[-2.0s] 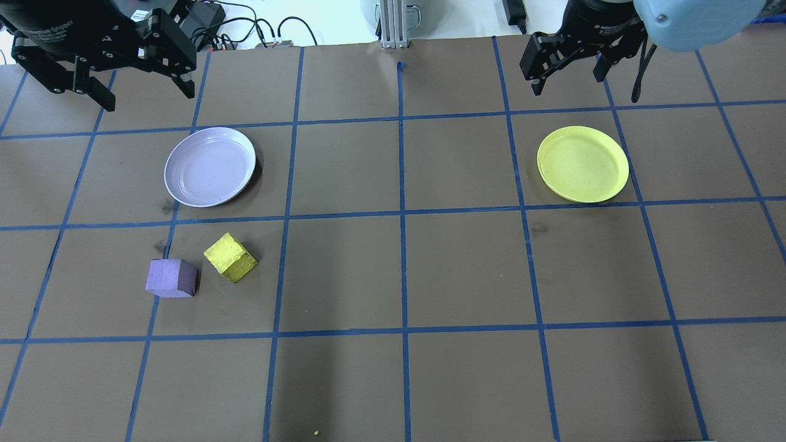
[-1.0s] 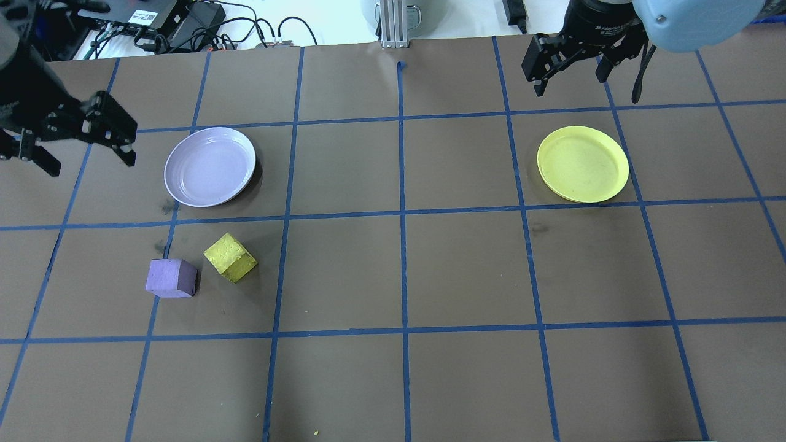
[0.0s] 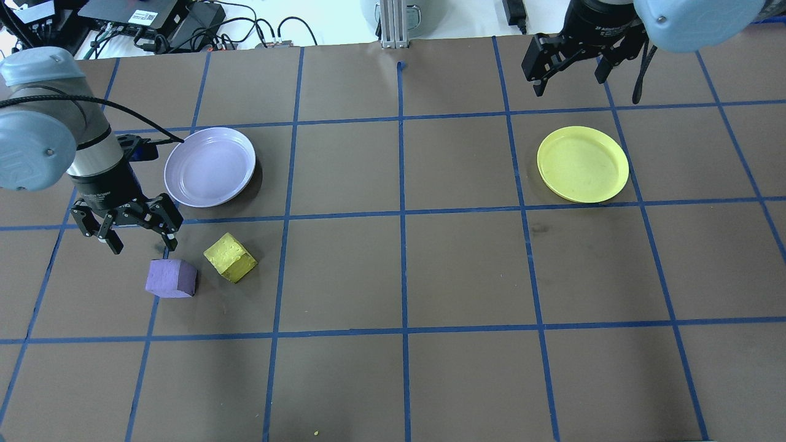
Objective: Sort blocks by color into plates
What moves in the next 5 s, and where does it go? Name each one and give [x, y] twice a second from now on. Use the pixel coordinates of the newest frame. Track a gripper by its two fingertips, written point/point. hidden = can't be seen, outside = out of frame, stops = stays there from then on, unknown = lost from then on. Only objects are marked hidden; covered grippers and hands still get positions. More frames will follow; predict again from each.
purple block: [171, 277] [171, 277] [171, 277] [171, 277] [173, 277] [168, 271] [151, 224] [163, 164] [176, 159] [187, 166] [189, 167]
robot's left gripper: [119, 249]/[171, 247] [133, 257]/[181, 254] [134, 266]/[180, 263] [147, 283]/[190, 279] [171, 286]/[175, 286] [168, 279]/[168, 279] [150, 228]/[150, 228] [166, 171]/[167, 171] [164, 165]/[192, 164] [163, 166]/[199, 163] [166, 154]/[204, 149]

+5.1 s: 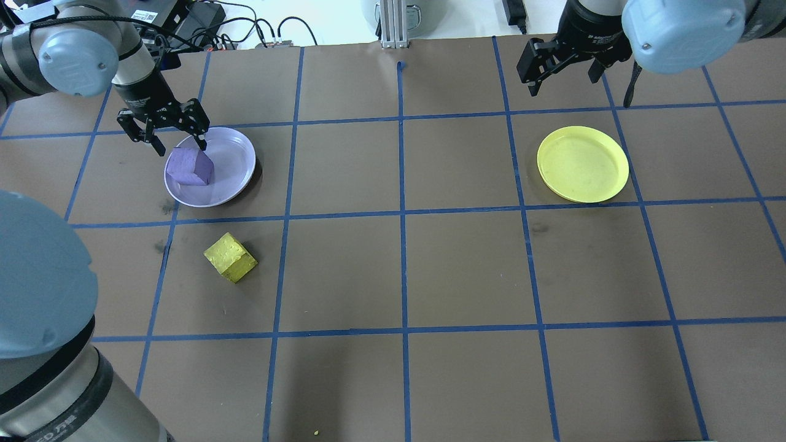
yellow block: [230, 258] [230, 258] [230, 258] [230, 258] [230, 258] [230, 258] [230, 258] [229, 261] [233, 261] [281, 255] [356, 246]
robot's left gripper: [165, 151]/[203, 146] [181, 191]/[221, 171] [196, 250]/[236, 225] [195, 273]/[234, 247] [194, 274]/[234, 248] [192, 272]/[233, 245] [204, 264]/[234, 244] [214, 263]/[228, 254] [223, 259]/[223, 259] [260, 234]/[260, 234] [351, 231]/[353, 230]

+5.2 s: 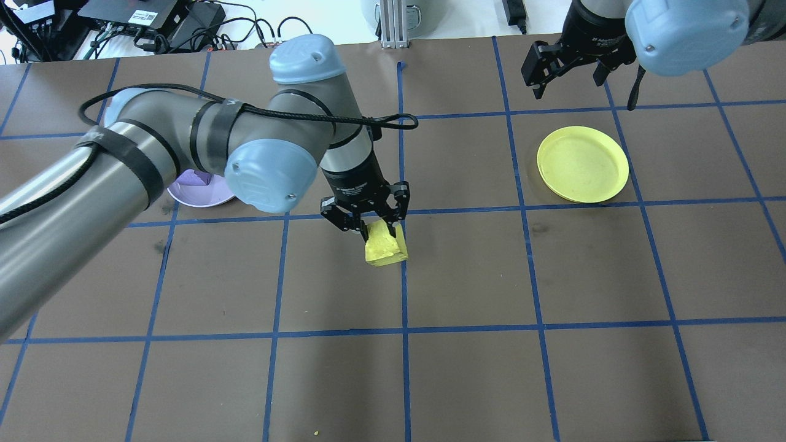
yellow block: [386, 243] [418, 251] [437, 259] [443, 258] stops
robot's left gripper: [380, 239]/[382, 238] [412, 250]/[422, 248] [415, 258]/[461, 252] [416, 253]/[464, 247] [377, 214]/[427, 207] [256, 156]/[313, 152] [187, 110]/[254, 107] [155, 95]/[230, 91] [144, 98]/[223, 95] [147, 107]/[225, 104] [150, 114]/[227, 110]
robot's right gripper: [538, 93]/[595, 82] [551, 105]/[607, 96] [555, 110]/[611, 102] [555, 111]/[612, 102] [554, 111]/[611, 103] [543, 116]/[598, 110] [506, 149]/[561, 148] [470, 205]/[523, 206] [439, 229]/[490, 229] [424, 239]/[472, 237] [418, 255]/[464, 251]

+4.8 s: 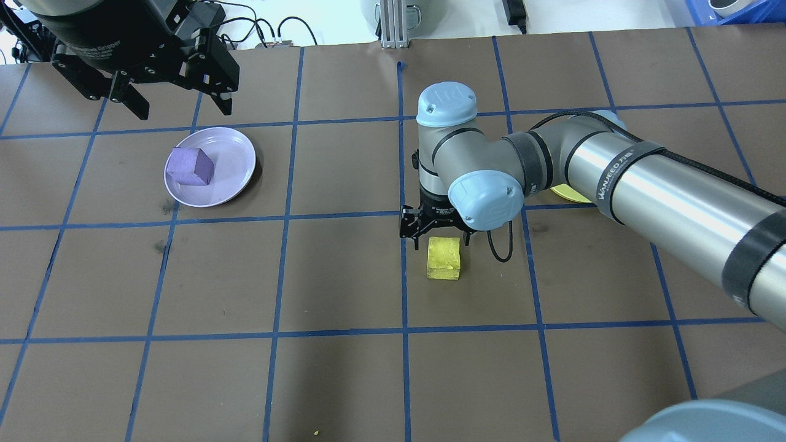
yellow block: [443, 258] [443, 258] [444, 254] [465, 198] [547, 128] [575, 133] [578, 138] [565, 150] stops
robot's left gripper: [149, 113]/[226, 109] [151, 115]/[227, 111] [152, 116]/[228, 112] [153, 118]/[229, 114] [154, 130]/[230, 127] stops
robot's right gripper: [417, 248]/[463, 244] [438, 260]/[444, 259] [441, 253]/[441, 253] [465, 190]/[465, 190] [550, 122]/[550, 122] [575, 128]/[585, 127] [556, 138]/[598, 129] [563, 135]/[604, 124] [568, 118]/[618, 113] [581, 113]/[641, 114] [593, 121]/[661, 122]

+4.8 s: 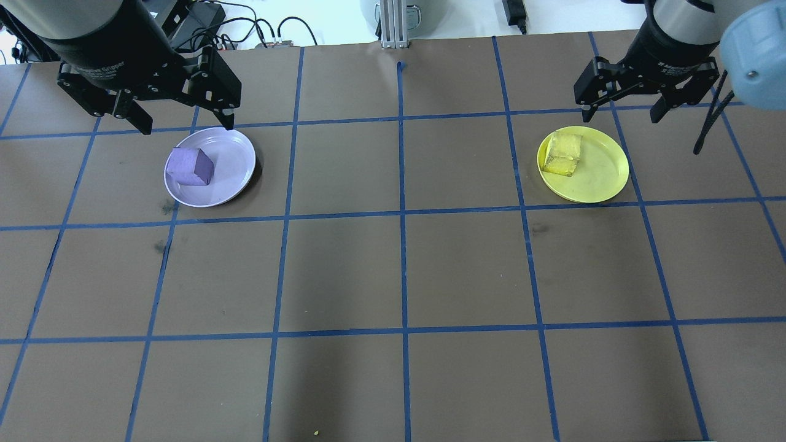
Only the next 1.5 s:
robot's right gripper: [588, 117]/[652, 118] [597, 121]/[666, 122] stops

